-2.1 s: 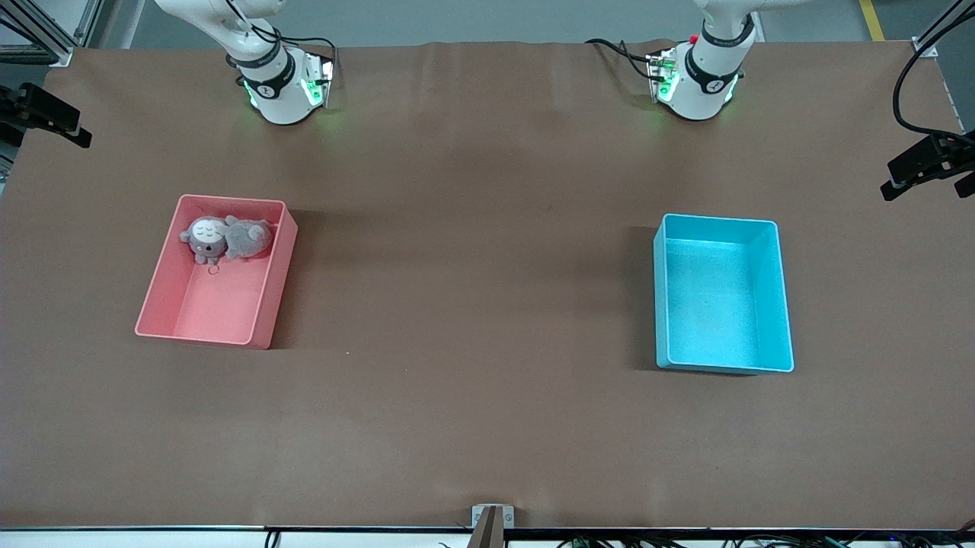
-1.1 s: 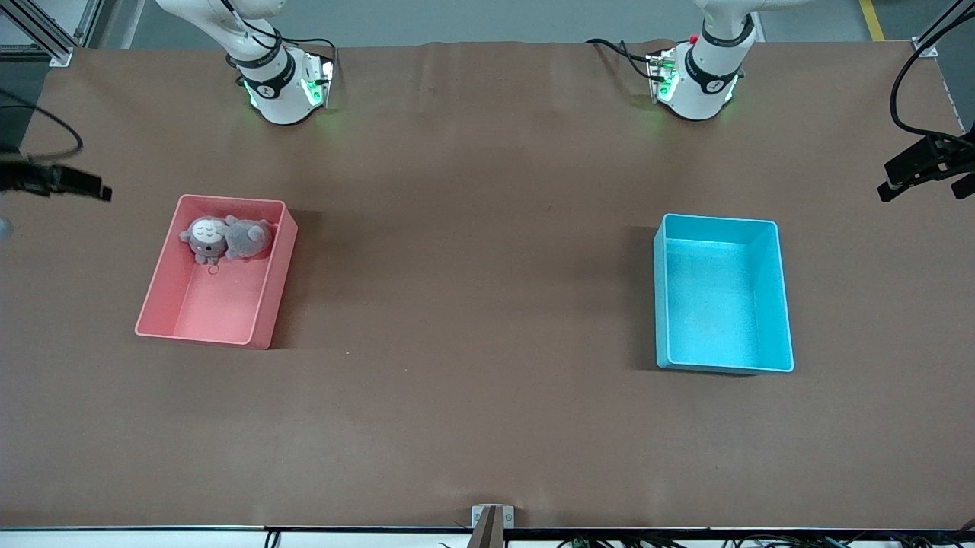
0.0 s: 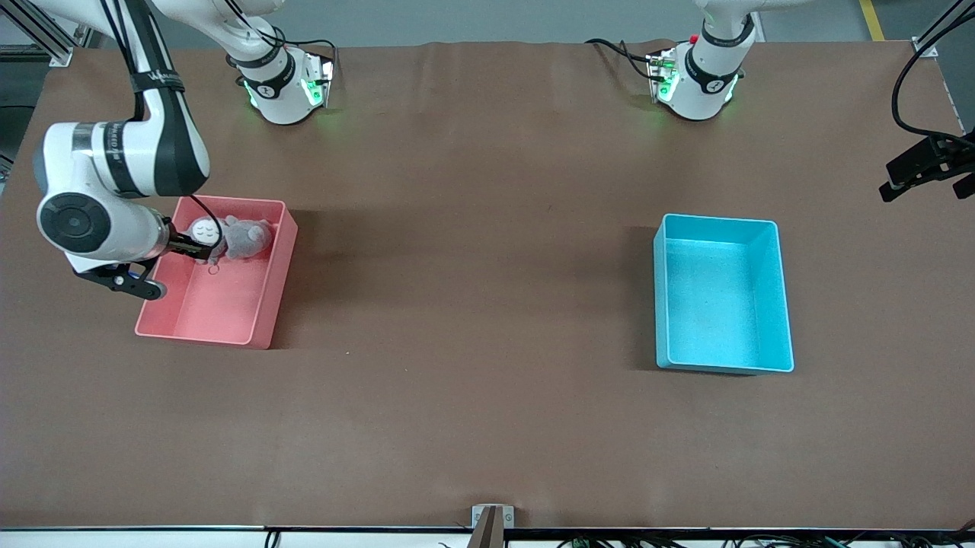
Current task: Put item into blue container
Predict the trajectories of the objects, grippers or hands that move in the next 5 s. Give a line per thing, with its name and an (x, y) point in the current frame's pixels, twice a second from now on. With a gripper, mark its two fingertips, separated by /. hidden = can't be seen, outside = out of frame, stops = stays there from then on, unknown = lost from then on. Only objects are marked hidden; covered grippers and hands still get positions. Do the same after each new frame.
robot's right gripper: (149, 230)/(197, 248) (151, 225)/(196, 245) (169, 221)/(208, 244) (177, 226)/(213, 250) (185, 224)/(219, 249) (189, 222)/(222, 248) (195, 224)/(220, 243) (201, 228)/(216, 240) stops

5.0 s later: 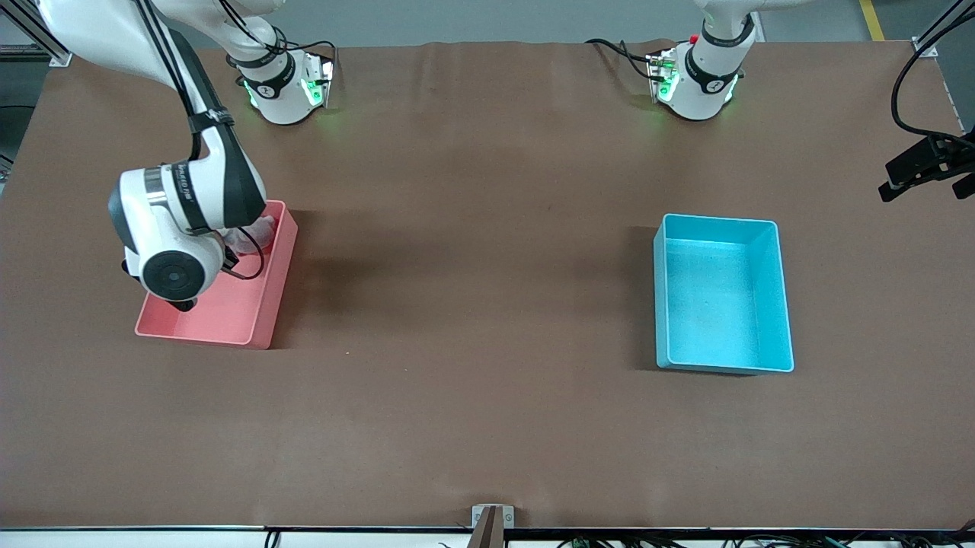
gray and white plush toy: hidden (229, 244) (329, 257) (388, 262) (448, 267) (488, 267) stops
robot's left gripper: (885, 196)/(954, 193) (872, 202)/(939, 200) (814, 222)/(877, 225) (780, 219)/(837, 223) (662, 241)/(713, 244) (638, 261)/(688, 263) (635, 260)/(684, 263) (578, 258)/(624, 258) (496, 258)/(539, 255) (478, 268)/(519, 265) (468, 260)/(506, 259)
robot's right gripper: (204, 230)/(211, 236) (229, 235)/(236, 242) (332, 243)/(339, 248) (427, 245)/(434, 249) (465, 256)/(472, 258) (478, 256)/(491, 260) (456, 263)/(494, 276) (374, 255)/(417, 274) (247, 243)/(295, 261) (197, 248)/(242, 263) (197, 251)/(237, 263)

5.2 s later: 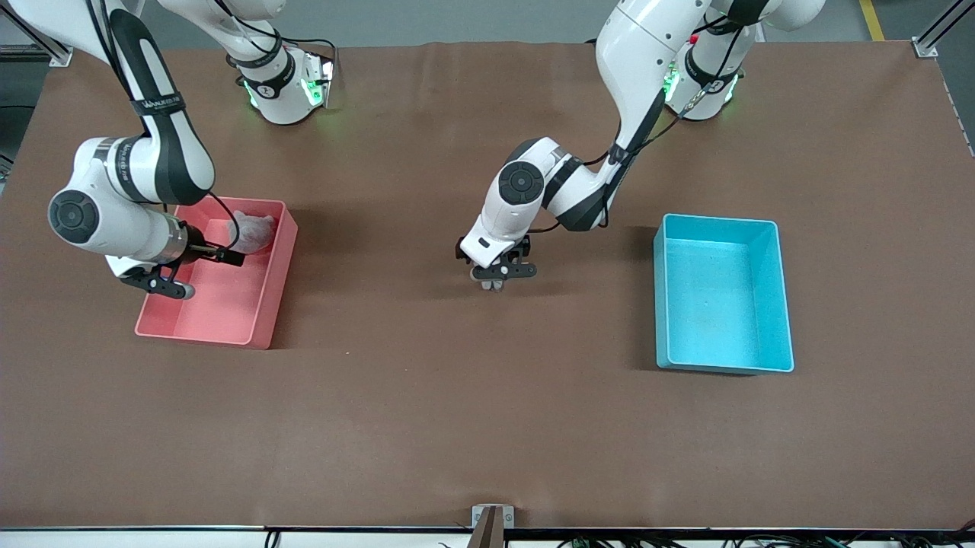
gray and white plush toy: (494, 263) (495, 264) (510, 272) hidden hidden hidden (739, 296) (733, 296) stops
gray plush toy: (251, 233) (251, 233) (251, 233) (250, 233) (248, 233) (239, 237) (189, 250) (214, 254) (317, 252) (420, 249) (446, 260)
robot's left gripper: (468, 260)/(507, 259) (476, 261)/(502, 260) (489, 265)/(503, 265) (607, 259)/(626, 262) (703, 260)/(723, 262) (726, 277)/(745, 278) (733, 291)/(750, 292) (729, 294)/(750, 295) (720, 296)/(763, 300) (704, 287)/(752, 290) (628, 274)/(675, 271)
robot's right gripper: (200, 249)/(239, 260) (210, 236)/(246, 247) (220, 230)/(256, 241) (226, 229)/(260, 240) (235, 233)/(254, 239) (233, 240)/(241, 242) (178, 252)/(186, 254) (193, 255)/(202, 258) (310, 249)/(318, 253) (419, 249)/(427, 252) (452, 263)/(460, 265)

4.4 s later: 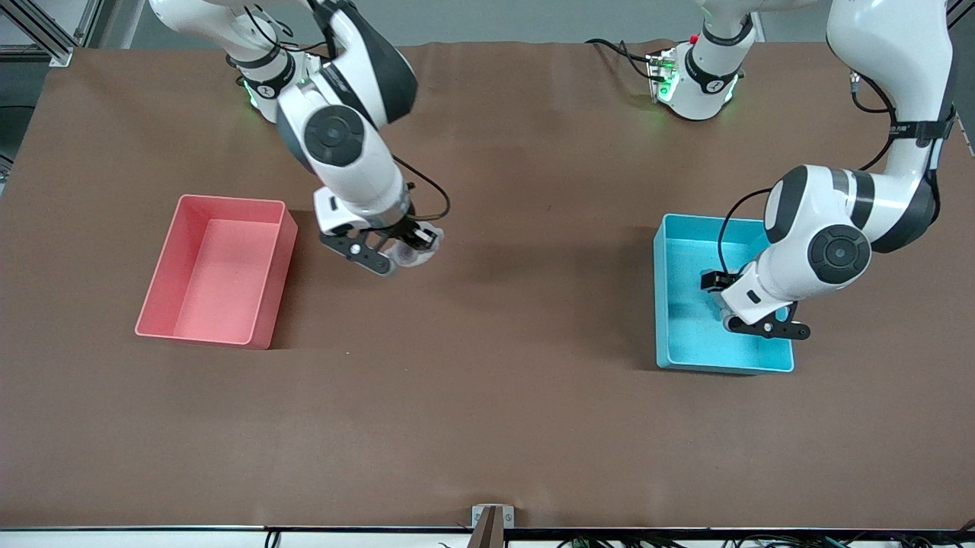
gray plush toy: (414, 247) (440, 257) (462, 267) (462, 271) (463, 277) (463, 277) (463, 277) (463, 277) (461, 278) (467, 282) (474, 285)
robot's left gripper: (712, 289)/(759, 294) (644, 277)/(692, 274) (589, 277)/(635, 273) (589, 284)/(635, 281) (578, 290)/(623, 285) (518, 293)/(560, 283) (452, 291)/(491, 281) (449, 287)/(487, 277) (450, 282)/(484, 273) (458, 284)/(473, 281) (501, 286)/(509, 285)
robot's right gripper: (407, 242)/(415, 246) (446, 262)/(454, 265) (459, 263)/(467, 265) (453, 265)/(479, 272) (400, 267)/(442, 278) (254, 264)/(302, 273) (158, 267)/(208, 273) (78, 257)/(130, 263) (64, 251)/(117, 256) (68, 249)/(122, 252) (51, 246)/(106, 249)

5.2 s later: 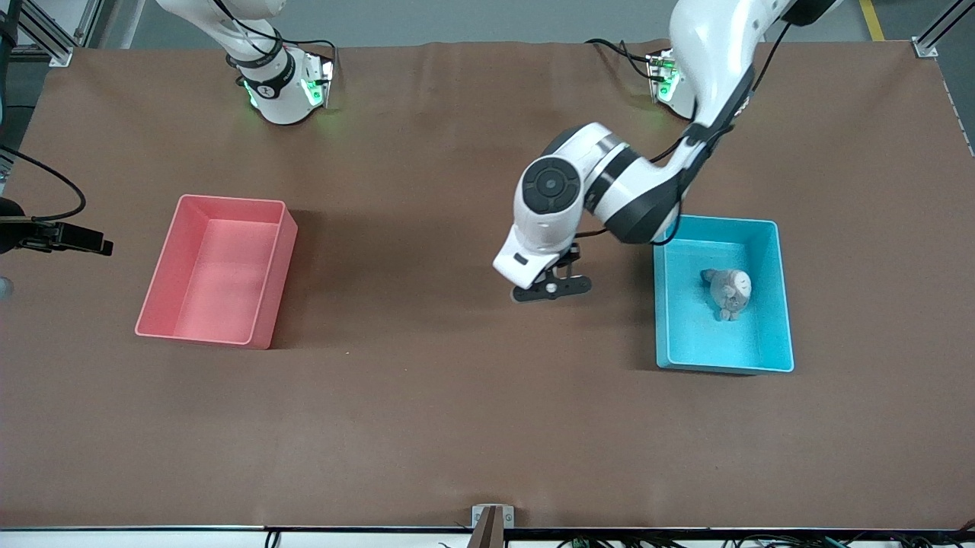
gray plush toy: hidden hidden (708, 277) (698, 283) (698, 290) stops
robot's left gripper: (537, 271)/(545, 270) (645, 264)/(655, 265) (712, 272)/(721, 274) (700, 276)/(708, 278) (701, 289)/(709, 291) (697, 287)/(733, 296) (731, 243)/(785, 251) (773, 193)/(837, 196) (836, 170)/(902, 167) (864, 192)/(932, 189) (857, 209)/(923, 207)
robot's right gripper: (54, 246)/(109, 249) (60, 247)/(115, 249) (61, 246)/(117, 248) (60, 245)/(116, 248) (48, 232)/(106, 238) (36, 227)/(95, 233) (47, 214)/(105, 219) (52, 212)/(110, 216) (36, 194)/(96, 197) (20, 177)/(80, 179) (12, 159)/(74, 160)

